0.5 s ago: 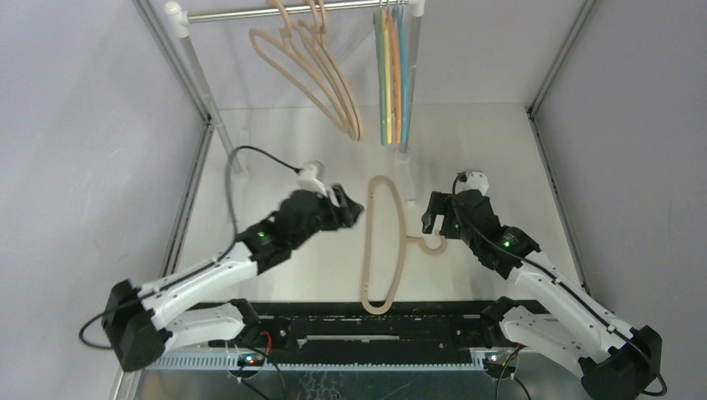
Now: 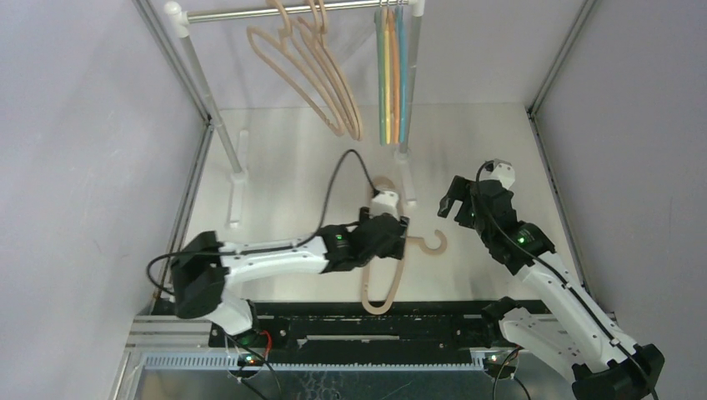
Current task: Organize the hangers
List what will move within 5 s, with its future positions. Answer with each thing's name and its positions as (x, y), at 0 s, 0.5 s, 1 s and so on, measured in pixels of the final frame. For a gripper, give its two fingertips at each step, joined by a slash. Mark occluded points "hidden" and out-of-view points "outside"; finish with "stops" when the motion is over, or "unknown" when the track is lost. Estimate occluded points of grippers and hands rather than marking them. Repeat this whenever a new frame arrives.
beige plastic hanger: (392, 244) (390, 245) (388, 245) (382, 243) (343, 230) (318, 225) (318, 225) (319, 226) (321, 228) (322, 225) (301, 203)
robot's left gripper: (379, 234)/(403, 240) (390, 267)/(406, 275) (401, 272)/(404, 273) (385, 276)/(385, 276) (346, 248)/(346, 248) (318, 246)/(325, 246) (308, 246)/(323, 252) (312, 245)/(328, 253) (322, 253)/(328, 256) (331, 249)/(331, 249) (328, 225)/(328, 225)

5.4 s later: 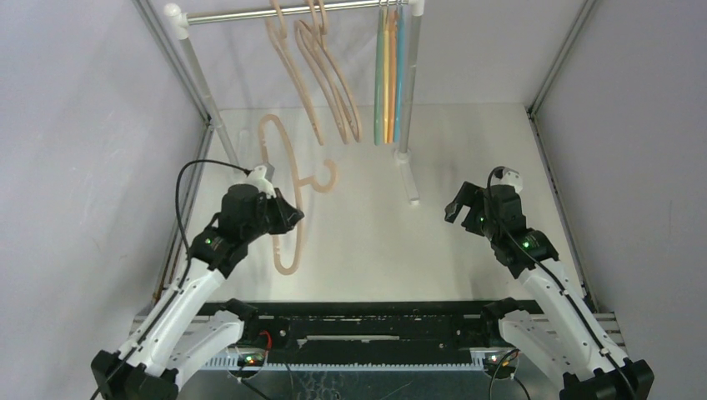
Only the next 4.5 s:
beige plastic hanger: (288, 191) (282, 166) (274, 140) (262, 100) (252, 67) (244, 58) (244, 61) (244, 65) (273, 77) (263, 71)
robot's left gripper: (300, 213)/(300, 213) (294, 201)/(294, 201) (290, 167)/(290, 167) (281, 132)/(281, 132) (271, 90)/(271, 90) (263, 74)/(263, 74) (260, 70)/(260, 70) (249, 95)/(262, 79) (245, 140)/(267, 133) (267, 188)/(293, 185)
robot's right gripper: (448, 207)/(478, 218) (447, 208)/(478, 218) (447, 208)/(478, 218) (448, 206)/(479, 217) (449, 207)/(481, 217) (450, 206)/(482, 216) (452, 207)/(484, 218) (451, 208)/(483, 218) (439, 209)/(471, 216) (425, 193)/(457, 198)

